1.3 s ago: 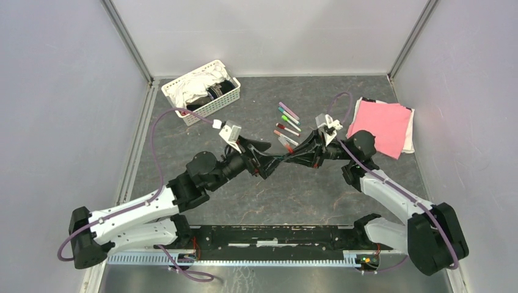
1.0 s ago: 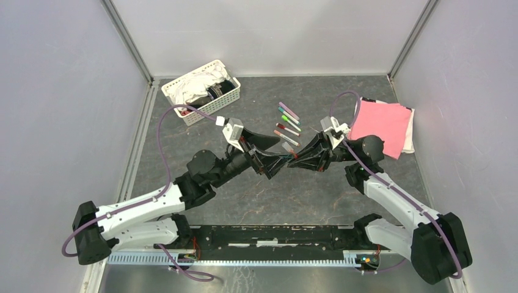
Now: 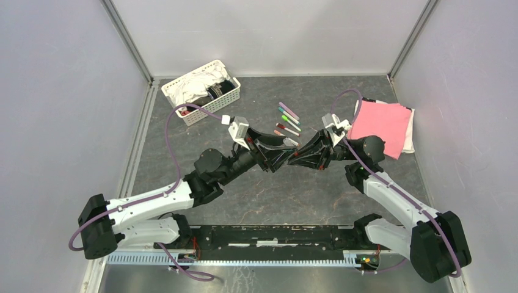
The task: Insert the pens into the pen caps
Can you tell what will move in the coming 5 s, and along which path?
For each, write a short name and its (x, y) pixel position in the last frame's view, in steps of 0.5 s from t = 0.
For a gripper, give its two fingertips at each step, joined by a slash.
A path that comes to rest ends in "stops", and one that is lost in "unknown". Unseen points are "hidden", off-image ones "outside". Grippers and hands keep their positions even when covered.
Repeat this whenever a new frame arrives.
orange pen with clear cap: (295, 153) (296, 153) (296, 153) (296, 153) (295, 153) (296, 158) (294, 169) (288, 165) (289, 158) (289, 154) (290, 153)
robot's left gripper: (288, 137)/(296, 147) (289, 134)/(296, 142) (292, 134)/(297, 140) (297, 138)/(297, 138) (296, 141)/(296, 141) (305, 143)/(305, 143) (295, 152)/(295, 152) (280, 159)/(280, 159) (284, 161)/(287, 161) (271, 167)/(287, 176) (268, 144)/(284, 155)
robot's right gripper: (288, 159)/(288, 158) (288, 158)/(288, 156) (288, 158)/(288, 156) (288, 158)/(287, 157) (286, 158)/(286, 157) (288, 164)/(287, 163) (288, 173)/(289, 172) (286, 165)/(286, 164) (287, 166)/(287, 165) (286, 157)/(286, 156) (286, 157)/(286, 156)

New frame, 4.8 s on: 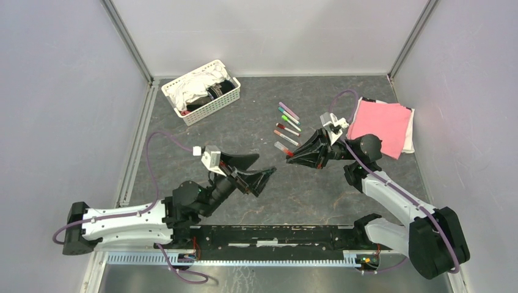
orange pen with clear cap: (290, 154) (291, 153) (291, 153) (291, 153) (291, 152) (292, 152) (291, 157) (289, 152) (288, 139) (285, 148) (285, 150)
robot's left gripper: (260, 155)/(275, 166) (279, 141)/(291, 151) (286, 135)/(293, 141) (289, 137)/(290, 138) (289, 136)/(289, 136) (294, 134)/(295, 134) (289, 141)/(290, 142) (260, 133)/(276, 137) (236, 156)/(253, 158) (229, 157)/(246, 159) (234, 146)/(253, 149)
robot's right gripper: (287, 158)/(286, 156) (286, 157)/(286, 156) (286, 157)/(286, 156) (286, 157)/(286, 156) (283, 161)/(282, 159) (285, 158)/(285, 157) (284, 167)/(284, 166) (285, 161)/(285, 160) (291, 148)/(291, 147) (289, 152)/(291, 149) (304, 131)/(312, 118)

